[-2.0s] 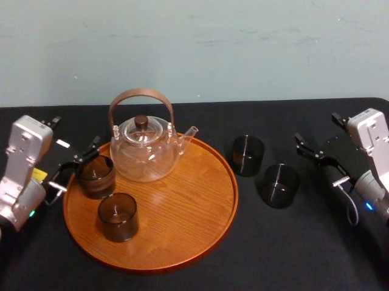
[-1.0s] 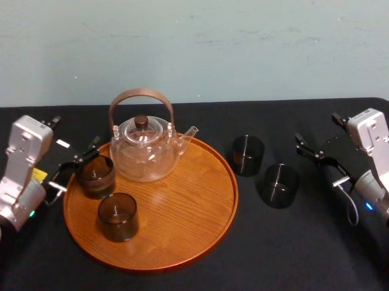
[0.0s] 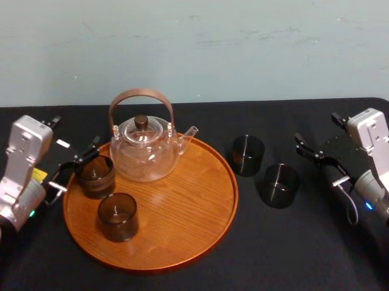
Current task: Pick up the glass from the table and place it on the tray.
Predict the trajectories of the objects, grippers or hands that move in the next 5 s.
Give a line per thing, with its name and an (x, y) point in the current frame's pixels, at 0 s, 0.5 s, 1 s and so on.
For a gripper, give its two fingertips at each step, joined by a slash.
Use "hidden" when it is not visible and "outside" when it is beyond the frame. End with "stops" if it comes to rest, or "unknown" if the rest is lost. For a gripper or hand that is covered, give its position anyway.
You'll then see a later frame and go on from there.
robot's right gripper: (299, 133)/(333, 115) (293, 127)/(328, 108) (288, 136)/(323, 115) (286, 164)/(322, 143) (282, 184)/(317, 163) (281, 192)/(315, 170) (282, 191)/(315, 173) (277, 191)/(308, 173) (271, 193)/(301, 176) (267, 190)/(296, 174) (261, 186)/(289, 170)

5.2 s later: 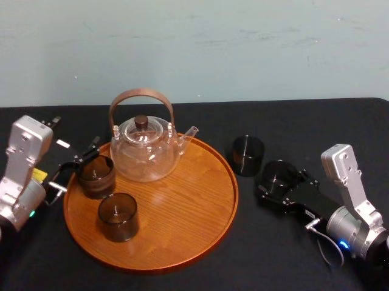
dark tinted glass: (278, 181) (278, 181) (280, 177) (281, 173) (259, 178) (233, 186) (213, 194) (192, 203) (172, 211) (171, 215) (170, 219)
robot's right gripper: (261, 186)/(289, 170) (263, 185)/(288, 171) (263, 185)/(288, 171) (263, 179)/(289, 163) (241, 183)/(267, 163) (216, 195)/(241, 172) (191, 201)/(214, 176) (169, 210)/(192, 184) (156, 222)/(177, 194) (154, 227)/(175, 200) (154, 229)/(175, 202)

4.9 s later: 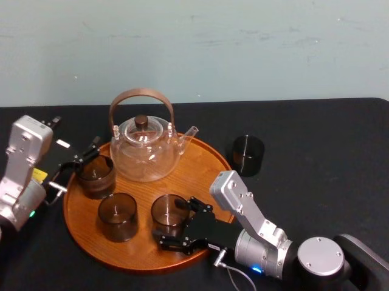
robot's right gripper: (154, 229)/(175, 202) (154, 229)/(175, 202) (154, 230)/(177, 200) (158, 220)/(182, 191) (165, 199)/(191, 167) (191, 179)/(219, 150) (249, 164)/(279, 143) (270, 169)/(301, 152) (266, 167)/(295, 151) (250, 163)/(277, 146) (240, 160)/(266, 142)

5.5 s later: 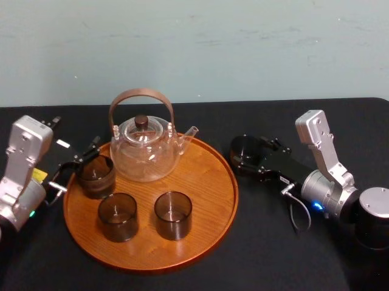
dark tinted glass: (246, 155) (244, 155) (244, 155) (244, 155) (245, 153) (245, 152) (240, 149) (223, 148) (208, 155) (204, 160) (204, 164)
robot's right gripper: (235, 157)/(261, 140) (232, 155)/(257, 138) (232, 155)/(257, 138) (232, 153)/(257, 137) (233, 152)/(255, 137) (233, 152)/(256, 137) (230, 146)/(253, 129) (211, 148)/(233, 128) (195, 156)/(216, 135) (192, 162)/(213, 141) (192, 165)/(213, 144)

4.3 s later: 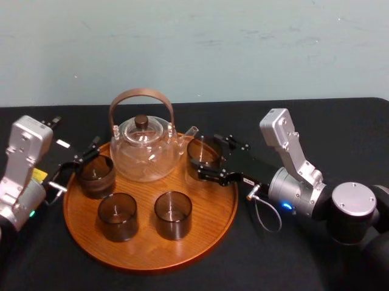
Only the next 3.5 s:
dark tinted glass: (204, 158) (204, 163) (203, 166) stops
robot's right gripper: (193, 159)/(214, 138) (193, 163)/(214, 142) (192, 166)/(213, 145) (191, 166)/(214, 143) (198, 154)/(222, 130) (243, 132)/(272, 110) (271, 140)/(302, 122) (268, 139)/(299, 121)

